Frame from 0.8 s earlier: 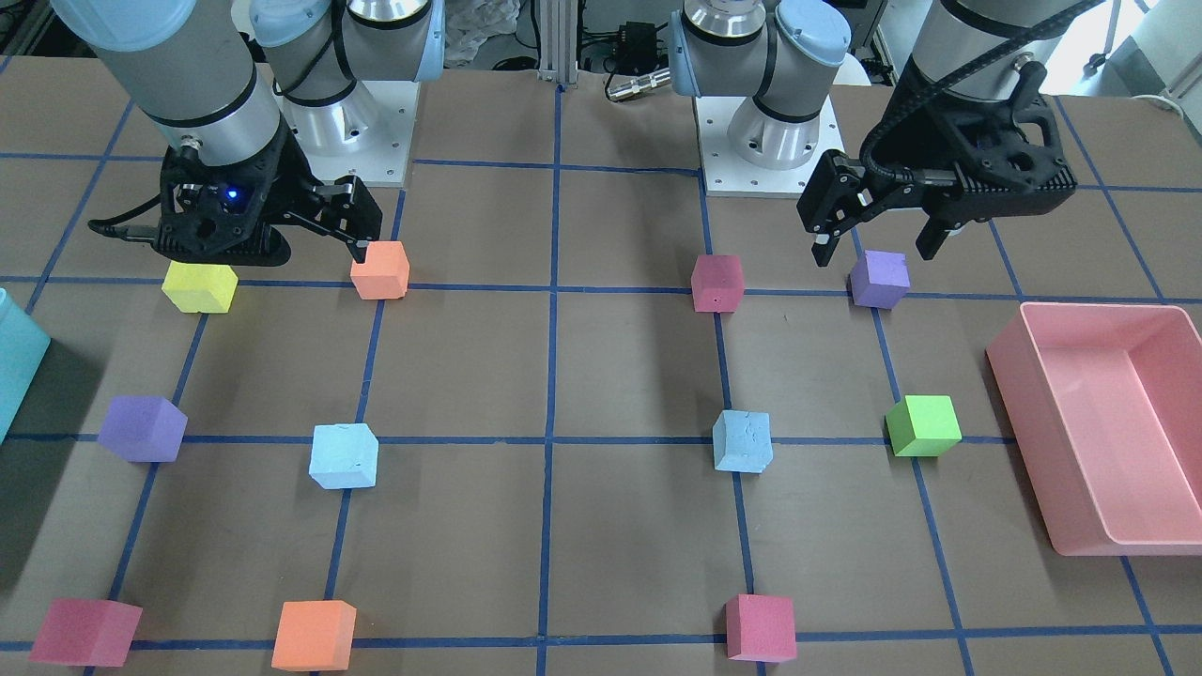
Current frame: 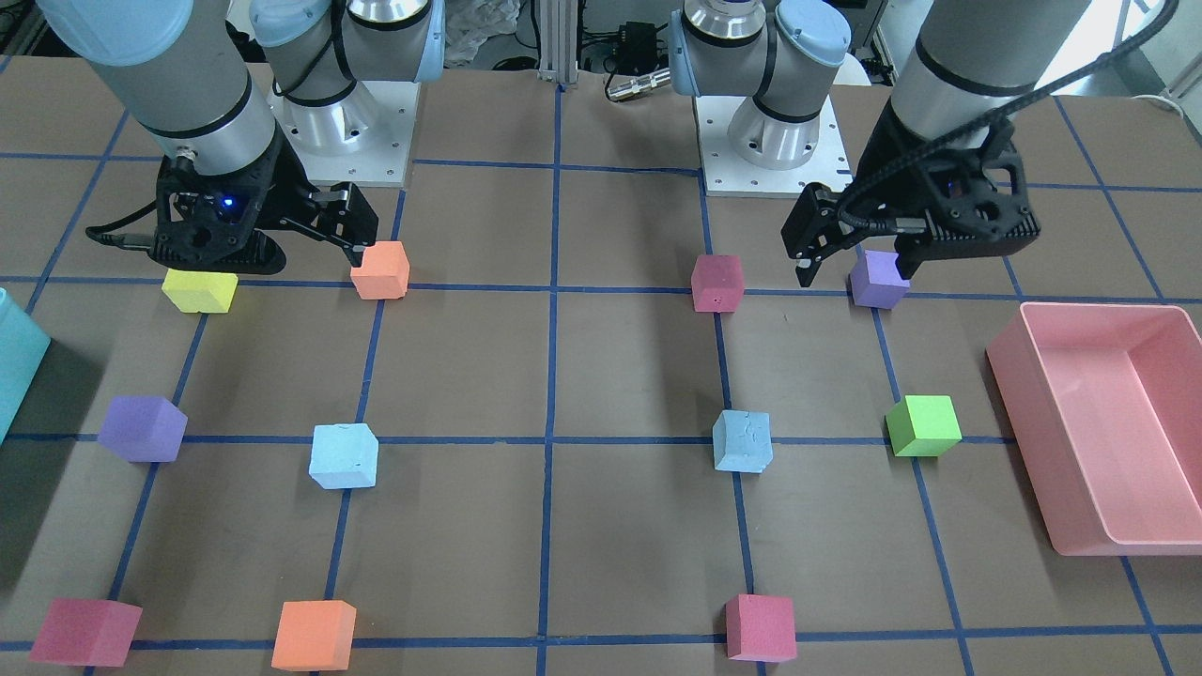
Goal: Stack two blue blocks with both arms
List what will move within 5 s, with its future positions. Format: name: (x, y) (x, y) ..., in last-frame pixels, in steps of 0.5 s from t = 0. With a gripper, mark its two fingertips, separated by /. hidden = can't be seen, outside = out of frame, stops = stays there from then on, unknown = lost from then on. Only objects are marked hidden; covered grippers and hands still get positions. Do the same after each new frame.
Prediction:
light blue block: (344, 454) (344, 454) (344, 454) (344, 454) (344, 454) (347, 458) (357, 469) (396, 480) (479, 491) (513, 492) (532, 489)
robot's left gripper: (894, 275)/(803, 282) (836, 351)/(756, 358) (789, 398)/(719, 402) (774, 412)/(706, 416) (772, 423)/(706, 426) (770, 426)/(704, 429) (768, 424)/(703, 427) (768, 425)/(703, 428) (771, 433)/(708, 436) (758, 439)/(722, 440) (762, 439)/(727, 441)
robot's right gripper: (357, 261)/(267, 257) (357, 313)/(268, 308) (371, 424)/(287, 422) (386, 486)/(308, 488) (370, 479)/(296, 479) (373, 463)/(314, 462) (367, 464)/(323, 463) (418, 485)/(371, 482) (510, 497)/(464, 492) (552, 491)/(508, 486) (558, 487)/(515, 483)

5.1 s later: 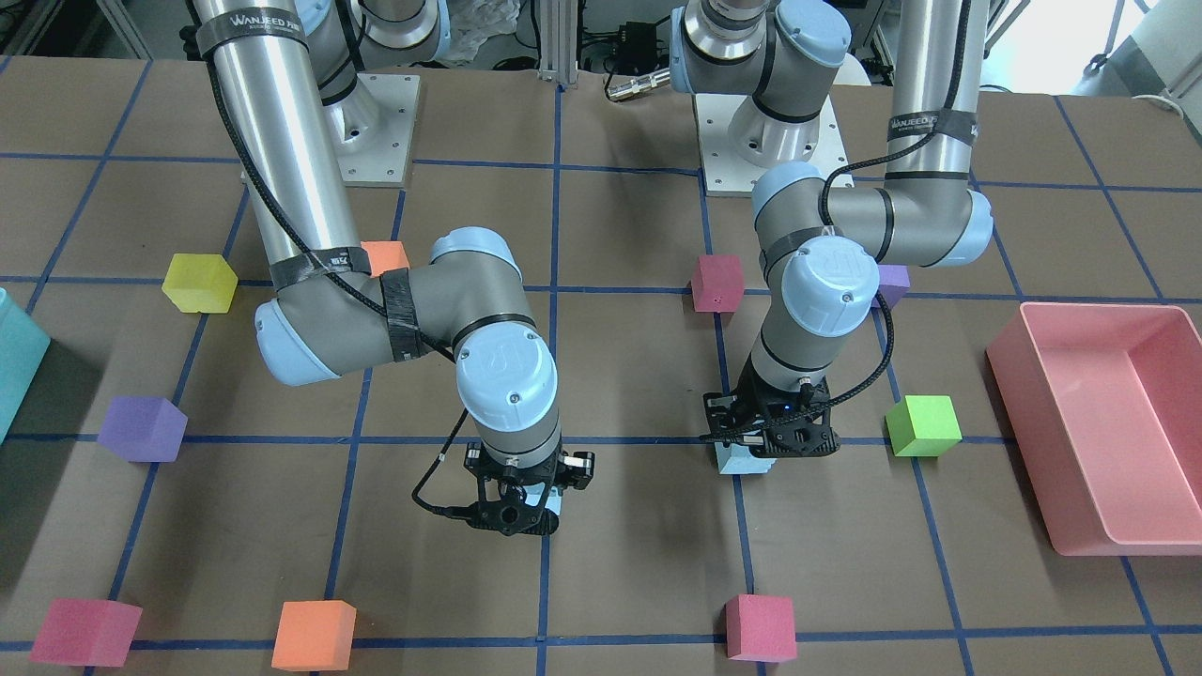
light blue block: (742, 441) (738, 443) (734, 444) hidden hidden hidden hidden hidden hidden (533, 468) (533, 468)
robot's left gripper: (762, 439)/(727, 441) (767, 444)/(731, 445) (778, 446)/(740, 447) (717, 432)/(676, 433) (633, 435)/(588, 437) (593, 452)/(549, 454) (566, 461)/(524, 462) (557, 460)/(516, 461) (557, 462)/(516, 463) (559, 470)/(507, 471) (580, 460)/(499, 459)
robot's right gripper: (559, 487)/(514, 483) (571, 485)/(501, 478) (518, 484)/(440, 478) (392, 415)/(304, 402) (341, 366)/(249, 354) (348, 316)/(259, 305) (345, 303)/(257, 292) stops

